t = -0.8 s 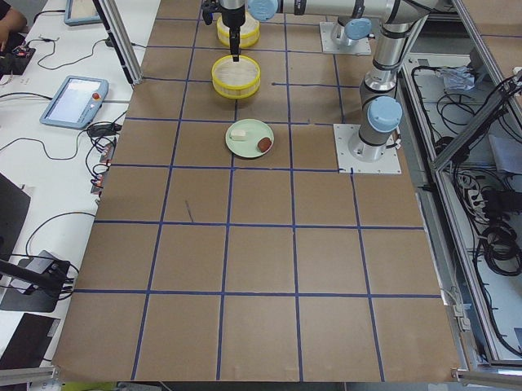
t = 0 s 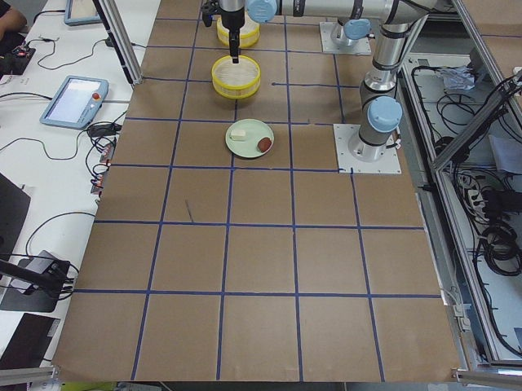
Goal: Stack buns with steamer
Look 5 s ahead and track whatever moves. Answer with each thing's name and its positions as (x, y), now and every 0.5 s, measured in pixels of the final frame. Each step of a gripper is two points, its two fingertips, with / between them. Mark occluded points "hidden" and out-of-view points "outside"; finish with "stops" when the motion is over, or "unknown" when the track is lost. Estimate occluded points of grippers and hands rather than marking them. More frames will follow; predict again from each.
white bun: (238, 134) (238, 134) (238, 134) (238, 134) (238, 127) (237, 106) (236, 86) (236, 70) hidden hidden hidden
yellow steamer tier: (238, 29) (238, 29) (238, 29) (238, 29) (238, 28) (236, 25) (234, 22) (232, 19) (229, 18) (229, 27) (231, 45)
left gripper: (236, 64)/(236, 59) (233, 90)/(233, 85) (230, 116)/(231, 110) (232, 133)/(234, 126) (237, 130)/(239, 124) (237, 109)/(238, 103) (237, 88)/(237, 82) (235, 77)/(235, 72) (229, 101)/(229, 96) (234, 119)/(235, 114) (247, 134)/(250, 128)
right gripper: outside outside outside outside (241, 14)/(241, 10) (240, 11)/(240, 8) (238, 9)/(238, 6) (237, 7)/(237, 4) (233, 6)/(233, 3) (233, 15)/(233, 12) (237, 32)/(237, 29)

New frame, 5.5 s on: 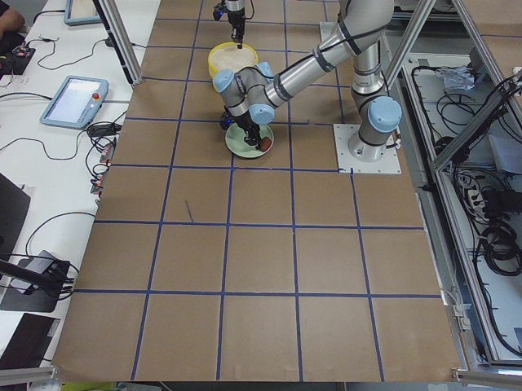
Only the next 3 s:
brown bun: (264, 144) (249, 125) (238, 99) (235, 65) (233, 65) (231, 66) (228, 67)
left gripper: (260, 149)/(264, 141) (245, 129)/(249, 122) (234, 102)/(238, 96) (234, 67)/(236, 61) (235, 65)/(237, 60) (237, 64)/(237, 58) (238, 62)/(238, 57)

